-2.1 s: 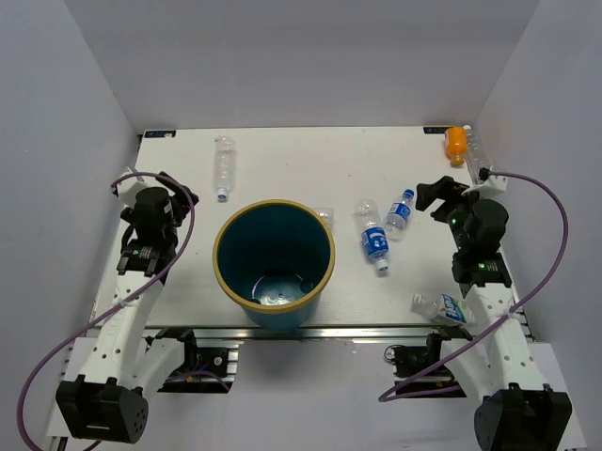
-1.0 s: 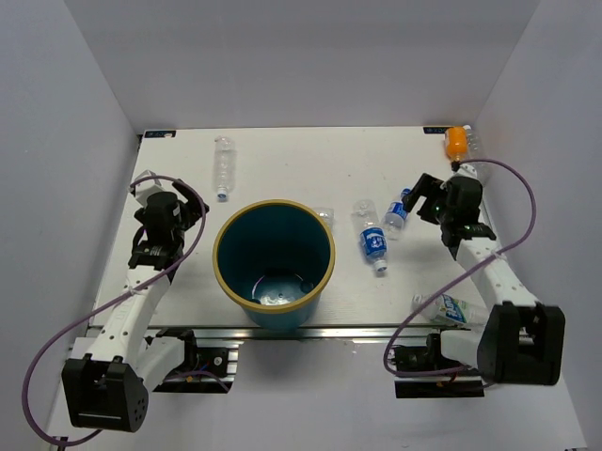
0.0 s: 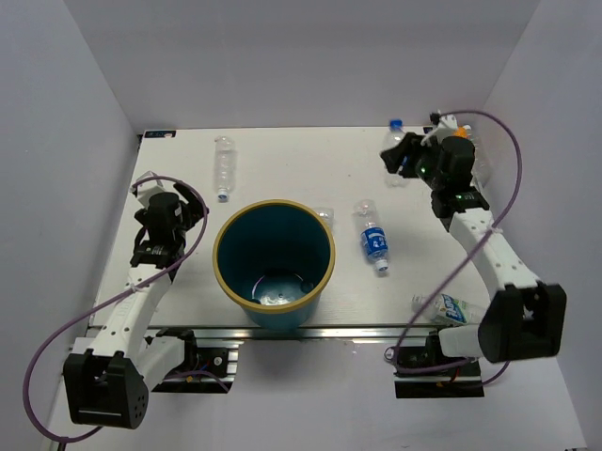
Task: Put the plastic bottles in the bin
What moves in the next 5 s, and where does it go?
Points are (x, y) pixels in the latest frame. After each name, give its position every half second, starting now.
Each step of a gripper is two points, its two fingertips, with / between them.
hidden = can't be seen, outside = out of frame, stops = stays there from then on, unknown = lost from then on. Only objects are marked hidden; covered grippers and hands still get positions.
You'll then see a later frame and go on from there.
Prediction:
small blue-capped bottle: (397, 154) (289, 218) (275, 283) (276, 298) stops
clear unlabelled bottle: (224, 167) (224, 167) (224, 167) (223, 165) (217, 154) (218, 141) (284, 261) (279, 277) (273, 284) stops
blue-label bottle with white cap: (297, 217) (297, 217) (297, 217) (297, 217) (297, 217) (297, 217) (297, 217) (297, 217) (302, 195) (303, 145) (265, 205)
robot's left gripper: (172, 218)/(197, 200) (180, 204)/(207, 189) (198, 158)/(225, 150) (217, 165)/(239, 161) (211, 147)/(228, 144) (221, 116)/(237, 122) (274, 182)/(290, 199) (235, 149)/(265, 150) (184, 196)/(210, 181) (170, 209)/(195, 192) (167, 216)/(194, 198)
robot's right gripper: (381, 154)/(397, 154) (280, 237)/(281, 207) (301, 207)/(306, 175) (325, 197)/(334, 172) (340, 198)/(353, 180) (347, 196)/(362, 185) (328, 200)/(337, 182) (303, 224)/(308, 204) (307, 220)/(312, 210) (323, 141)/(335, 125) (284, 232)/(282, 208)

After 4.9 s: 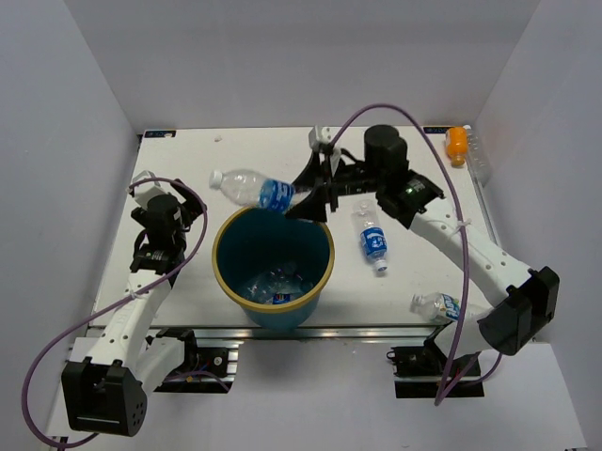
blue-label bottle with white cap: (263, 192) (272, 246) (276, 268) (276, 268) (276, 268) (276, 268) (277, 267) (282, 259) stops
blue-label bottle with white cap: (373, 236) (373, 236) (373, 236) (373, 237) (370, 215) (324, 169) (286, 237) (272, 274) stops
robot's left gripper: (167, 213)/(193, 195) (167, 216)/(194, 199) (168, 219)/(194, 201) (169, 221)/(195, 204) (169, 222)/(195, 205) (169, 223)/(195, 205) (169, 223)/(195, 205) (170, 223)/(196, 205) (175, 215)/(201, 199) (180, 207)/(205, 191) (171, 209)/(195, 191)
robot's right gripper: (285, 213)/(285, 192) (287, 236)/(282, 206) (343, 170)/(365, 161) (358, 212)/(384, 213) (361, 209)/(375, 209) (320, 135)/(330, 118) (267, 217)/(266, 183) (315, 204)/(340, 185) (400, 245)/(431, 234) (408, 297)/(432, 278) (417, 316)/(438, 294)

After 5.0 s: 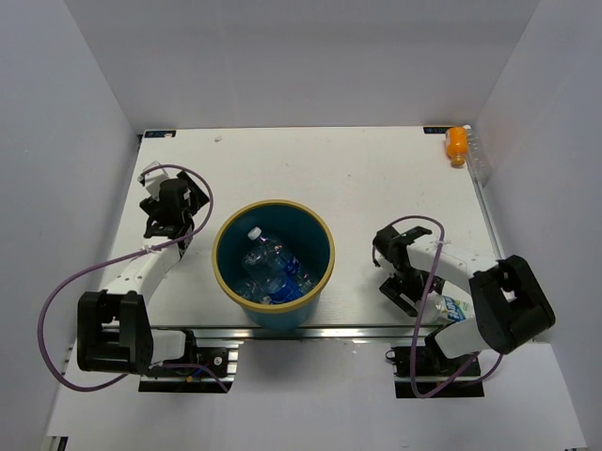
bottle with green and white label: (456, 310) (458, 306) (429, 248) (359, 160) (312, 250) (297, 267) stops
orange bottle: (456, 146) (456, 146) (456, 146) hidden (456, 146) hidden (456, 146) hidden (451, 142) (400, 130) (300, 180)
robot's right gripper: (418, 316)/(438, 294) (428, 300)/(436, 289) (407, 215)/(418, 208) (356, 143)/(366, 129) (299, 237)/(291, 201) (354, 131)/(384, 114) (443, 122)/(471, 129) (445, 137)/(471, 141) (448, 142)/(467, 144) (386, 90)/(408, 80) (270, 219)/(272, 196)

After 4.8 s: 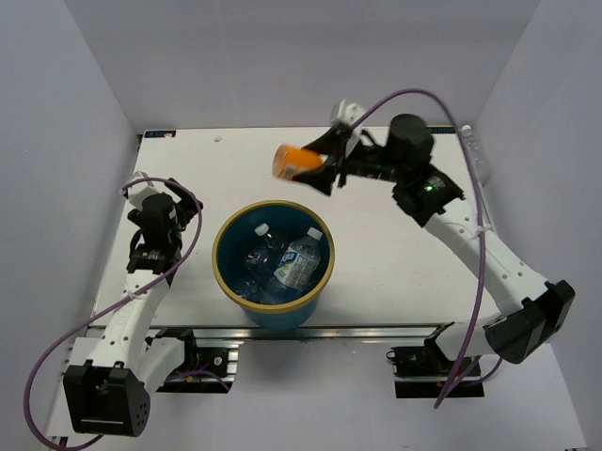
orange bottle: (300, 164) (300, 216) (304, 252) (309, 266) stops
clear ribbed bottle: (477, 155) (477, 155) hidden hidden (477, 155) hidden hidden (469, 83) (352, 148) (268, 221) (253, 238)
robot's left gripper: (165, 213)/(189, 194) (161, 216)/(185, 196) (163, 217)/(188, 198) (167, 209)/(192, 191) (178, 207)/(203, 192) (178, 206)/(203, 190) (178, 203)/(203, 187) (173, 203)/(199, 186) (174, 212)/(199, 195) (173, 217)/(198, 200) (173, 218)/(198, 201)
robot's right gripper: (291, 176)/(299, 151) (268, 240)/(267, 208) (353, 136)/(378, 115) (438, 151)/(466, 149) (461, 150)/(488, 144) (469, 158)/(492, 152) (470, 155)/(483, 151) (479, 110)/(495, 108) (347, 143)/(355, 131) (284, 230)/(279, 215) (273, 236)/(267, 221)

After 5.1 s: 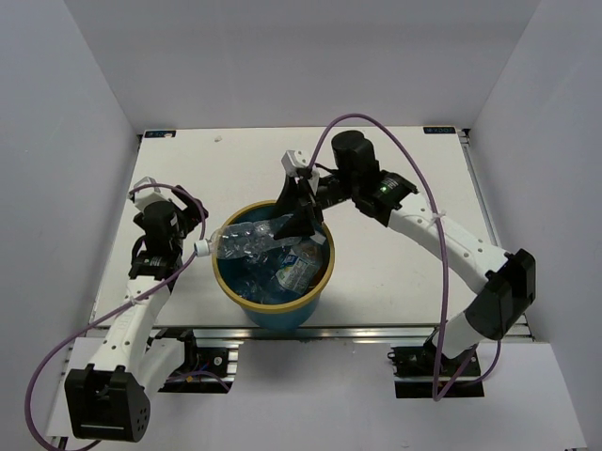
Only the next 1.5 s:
clear ribbed bottle: (252, 239) (259, 251) (264, 256) (267, 256)
robot's right gripper: (272, 237)/(265, 219) (273, 237)/(264, 204) (364, 145)/(385, 134) (401, 178)/(423, 191)

